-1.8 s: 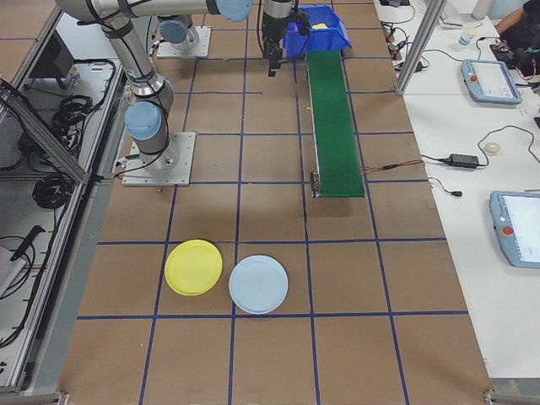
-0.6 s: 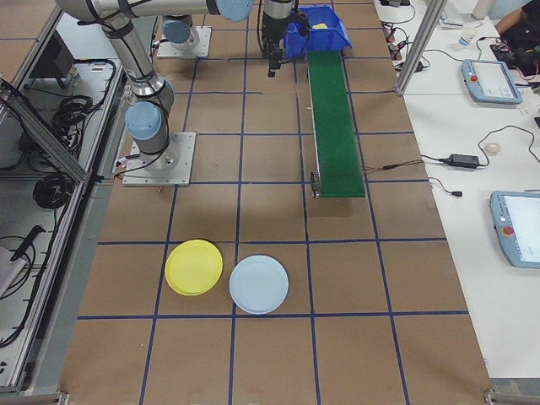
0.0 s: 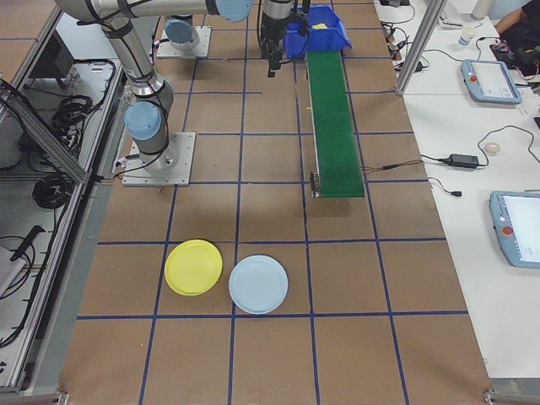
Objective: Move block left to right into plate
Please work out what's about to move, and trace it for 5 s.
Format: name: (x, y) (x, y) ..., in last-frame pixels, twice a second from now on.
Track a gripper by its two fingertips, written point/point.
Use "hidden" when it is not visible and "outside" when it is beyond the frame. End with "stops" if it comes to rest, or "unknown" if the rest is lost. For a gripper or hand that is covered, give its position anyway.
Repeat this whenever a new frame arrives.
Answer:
purple block: hidden hidden hidden (310, 12) (317, 26) (324, 41) (325, 51) hidden hidden hidden hidden
robot's left gripper: (306, 10)/(306, 20) (303, 21)/(303, 29) (302, 33)/(302, 34) (311, 14)/(311, 15) (315, 13)/(315, 16) (325, 39)/(325, 42) (326, 40)/(326, 51) (327, 24)/(327, 35) (322, 5)/(323, 15) (324, 18)/(323, 28) (325, 32)/(325, 34)
robot's right gripper: (265, 59)/(272, 77) (265, 59)/(272, 77) (265, 59)/(272, 77) (265, 60)/(272, 77) (265, 60)/(272, 77) (271, 62)/(280, 79) (296, 68)/(305, 85) (321, 77)/(331, 95) (320, 82)/(330, 101) (323, 85)/(331, 104) (329, 86)/(334, 105)

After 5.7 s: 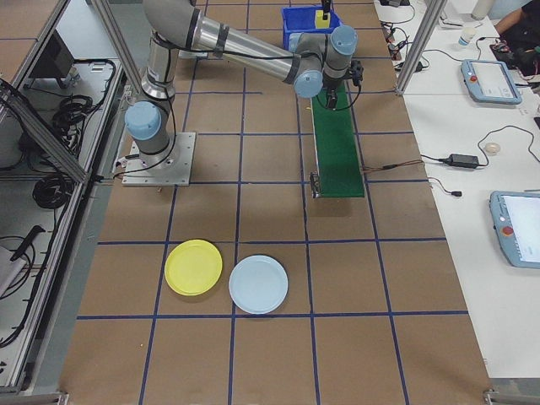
purple block: hidden hidden hidden hidden hidden (334, 108) (329, 135) (325, 162) (320, 189) (286, 235) (254, 279)
yellow block: (322, 19) (324, 27) (325, 35) (326, 41) hidden hidden hidden hidden (330, 70) (330, 75) (331, 80)
robot's left gripper: (326, 19)/(327, 20) (324, 8)/(324, 10) (324, 28)/(324, 30) (329, 43)/(329, 46) (329, 41)/(330, 52) (328, 28)/(328, 39) outside outside stops
robot's right gripper: (326, 87)/(328, 107) (331, 86)/(333, 106) (340, 88)/(340, 108) (333, 91)/(330, 111) (334, 91)/(330, 110) (337, 92)/(334, 111) (333, 106)/(333, 112) (339, 126)/(341, 129) (322, 179)/(326, 183) (265, 253)/(268, 257) (247, 266)/(262, 289)

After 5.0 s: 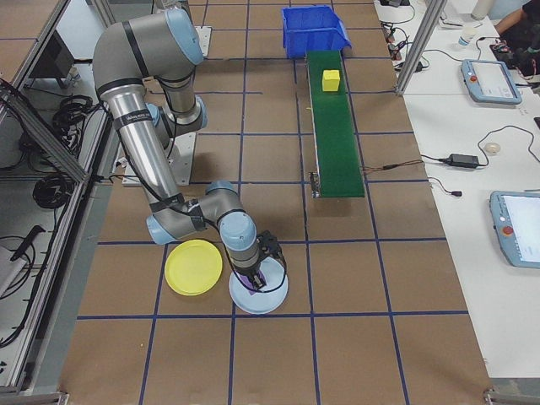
yellow block: (331, 80) (332, 85) (333, 90) (333, 96) (334, 102) (334, 107) (335, 113) (336, 120) (332, 125) (307, 151) (256, 202)
robot's right gripper: (247, 266)/(261, 289) (254, 262)/(268, 285) (292, 197)/(305, 218) (318, 138)/(326, 158) (326, 114)/(329, 134) (337, 100)/(339, 120) (340, 101)/(342, 122) (340, 104)/(342, 124) (333, 126)/(333, 130) (319, 139)/(320, 142) (274, 200)/(277, 207)

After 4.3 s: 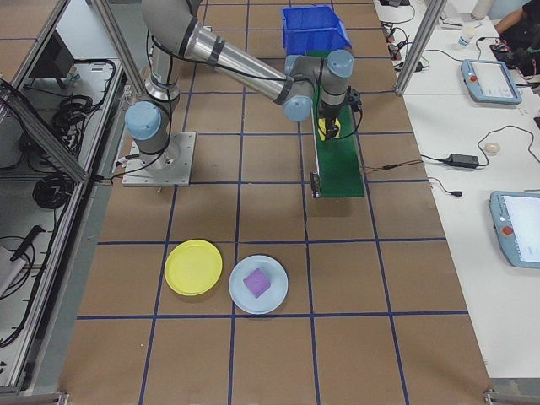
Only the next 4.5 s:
yellow block: (329, 128) (278, 180) (227, 231) (188, 270) stops
robot's right gripper: (326, 132)/(327, 135) (299, 167)/(302, 172) (238, 239)/(239, 246) (189, 256)/(188, 280) (191, 251)/(188, 278) (226, 237)/(230, 262) (293, 156)/(304, 171) (295, 86)/(303, 101) (288, 63)/(296, 79) (285, 68)/(293, 83)

